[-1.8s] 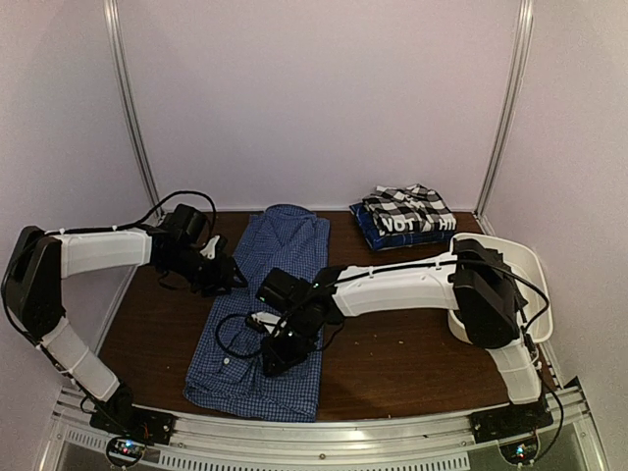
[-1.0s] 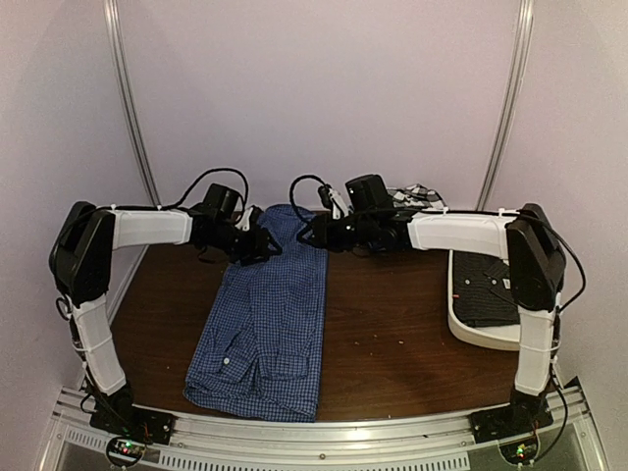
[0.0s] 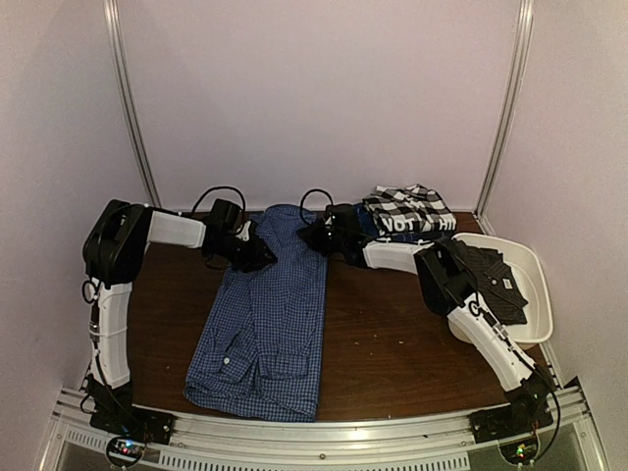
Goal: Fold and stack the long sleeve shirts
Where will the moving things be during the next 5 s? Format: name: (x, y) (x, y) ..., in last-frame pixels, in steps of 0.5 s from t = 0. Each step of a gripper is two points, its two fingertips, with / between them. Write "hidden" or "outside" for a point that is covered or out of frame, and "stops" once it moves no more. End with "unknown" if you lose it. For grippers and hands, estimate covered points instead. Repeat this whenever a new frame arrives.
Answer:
robot's left gripper: (267, 266)/(276, 260) (261, 251)/(270, 247) (286, 248)/(294, 244) (288, 257)/(296, 252) (243, 241)/(252, 237) (202, 303)/(212, 298) (202, 322)/(210, 319) (217, 328)/(217, 328) (232, 328)/(232, 328) (208, 345)/(214, 343) (208, 355)/(213, 353)
robot's right gripper: (300, 231)/(302, 233) (305, 221)/(308, 225) (310, 213)/(316, 218) (298, 252)/(305, 256) (302, 265)/(309, 269) (311, 263)/(321, 267) (325, 284)/(336, 287) (322, 289)/(324, 289) (332, 272)/(334, 273) (329, 289)/(341, 291) (322, 286)/(325, 287)

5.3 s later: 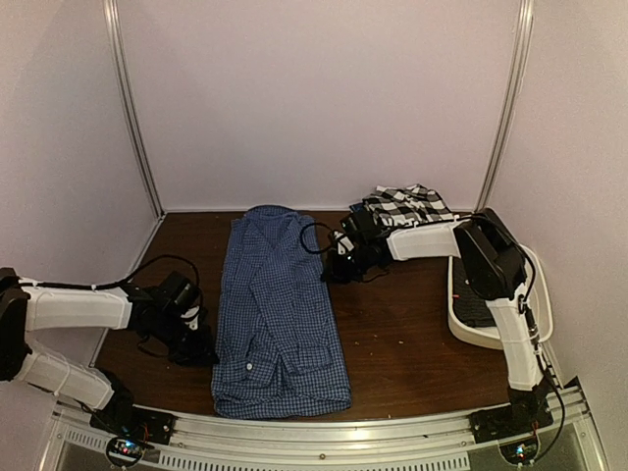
blue checked shirt: (277, 319) (278, 319) (278, 319) (278, 319) (278, 319) (278, 319) (278, 319) (278, 319) (278, 319) (278, 318) (274, 300)
robot's left gripper: (213, 362)/(218, 361) (212, 369)/(223, 366) (220, 355)/(228, 352) (221, 403)/(229, 401) (221, 383)/(230, 380) (210, 375)/(223, 370) (216, 378)/(229, 374) (223, 378)/(231, 375) (228, 378)/(230, 377) (231, 374)/(232, 374) (229, 350)/(229, 350)
robot's right gripper: (323, 278)/(324, 278) (337, 296)/(351, 297) (347, 343)/(360, 343) (344, 346)/(357, 346) (341, 349)/(354, 349) (338, 360)/(352, 360) (332, 361)/(346, 363) (327, 360)/(340, 362) (325, 363)/(334, 364) (327, 365)/(327, 365) (316, 331)/(316, 331)

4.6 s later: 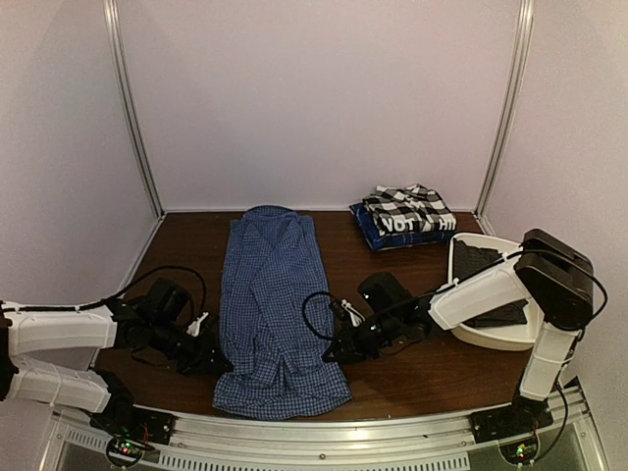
blue checked shirt: (278, 318) (273, 293) (272, 266) stops
robot's left gripper: (231, 369)/(232, 368) (228, 335)/(228, 334) (232, 278)/(232, 277) (235, 284)/(235, 283) (224, 285)/(238, 264) (214, 288)/(229, 271) (220, 312)/(234, 300) (229, 319)/(241, 311) (239, 312)/(239, 312) (243, 286)/(243, 286) (242, 264)/(245, 261)
robot's right gripper: (324, 359)/(324, 359) (309, 309)/(309, 309) (305, 264)/(305, 264) (309, 265)/(311, 267) (308, 255)/(319, 265) (322, 260)/(335, 267) (314, 281)/(328, 283) (314, 298)/(328, 299) (310, 295)/(320, 295) (308, 279)/(309, 279) (308, 246)/(316, 249)

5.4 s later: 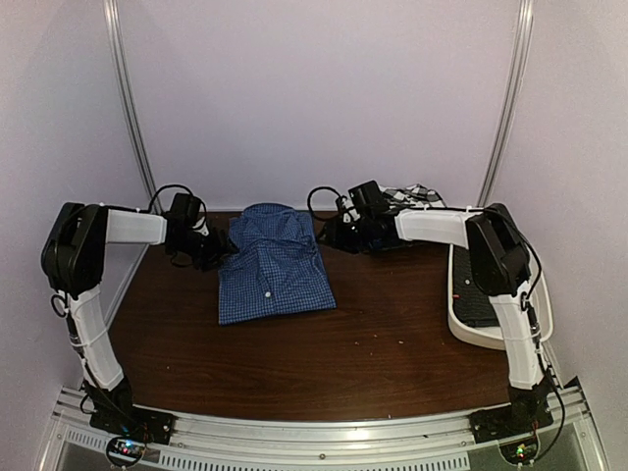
robot's left gripper: (223, 263)/(238, 251) (210, 243)/(224, 233) (238, 258)/(244, 254) (251, 250)/(256, 247) (244, 244)/(251, 240) (253, 265)/(261, 262) (255, 271)/(264, 269) (255, 272)/(256, 271) (252, 274)/(252, 274) (257, 263)/(257, 263) (265, 267)/(271, 266)
robot's right gripper: (317, 240)/(332, 245) (295, 248)/(305, 249) (308, 255)/(317, 258) (319, 252)/(329, 255) (285, 238)/(292, 240) (268, 265)/(272, 267) (271, 261)/(274, 263) (270, 260)/(273, 262) (269, 261)/(272, 263) (268, 267)/(271, 269) (285, 241)/(289, 244)

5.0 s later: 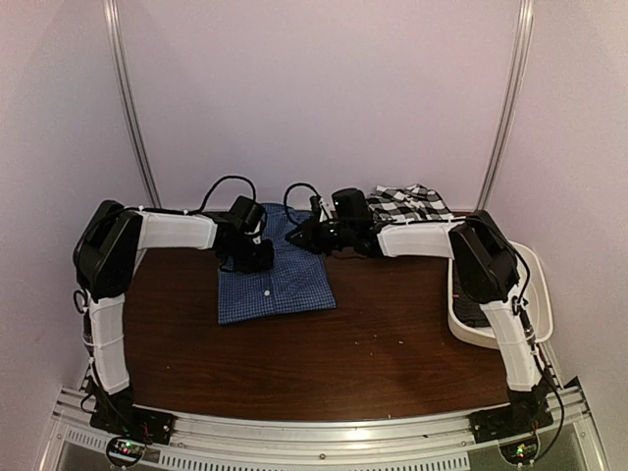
blue checked shirt: (273, 265) (273, 265) (275, 265) (278, 267) (289, 288) stops
robot's left gripper: (266, 267)/(272, 266) (273, 264)/(281, 262) (279, 265)/(286, 263) (281, 266)/(288, 265) (286, 282)/(294, 280) (251, 263)/(263, 259) (235, 284)/(243, 282) (247, 282)/(254, 280) (234, 267)/(242, 264) (225, 312)/(234, 309) (226, 362)/(234, 359)
robot's right gripper: (286, 238)/(291, 242) (311, 261)/(318, 263) (324, 285)/(335, 285) (333, 303)/(333, 303) (350, 326)/(350, 326) (338, 299)/(350, 297) (301, 266)/(307, 267) (322, 269)/(328, 270) (327, 261)/(338, 263) (352, 283)/(364, 283) (349, 331)/(361, 330)

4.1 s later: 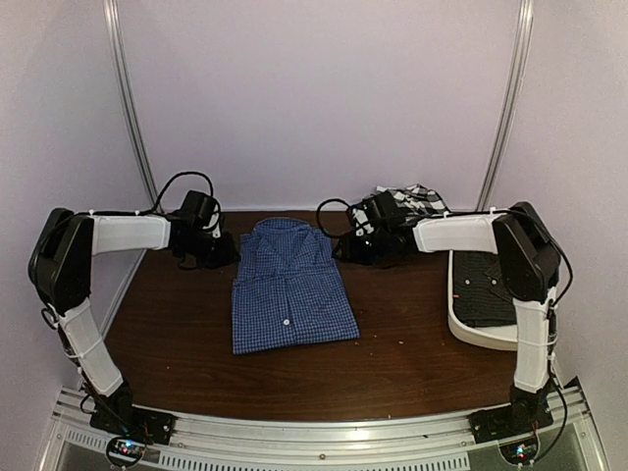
blue checked shirt: (290, 288) (290, 288) (290, 288) (290, 288) (290, 288) (290, 288) (290, 288) (290, 290) (293, 301) (292, 294) (297, 272)
robot's left gripper: (232, 262)/(240, 259) (225, 331)/(234, 328) (229, 361)/(237, 359) (232, 359)/(240, 356) (236, 357)/(243, 354) (237, 356)/(242, 354) (236, 355)/(240, 353) (238, 353)/(239, 353) (234, 356)/(235, 356) (230, 323)/(230, 323) (265, 254)/(265, 254)
robot's right gripper: (333, 255)/(344, 257) (354, 304)/(367, 303) (349, 334)/(361, 333) (350, 337)/(362, 336) (348, 338)/(359, 337) (348, 337)/(358, 337) (349, 336)/(358, 337) (351, 340)/(351, 340) (355, 351)/(355, 351) (342, 312)/(342, 312) (334, 247)/(334, 247)

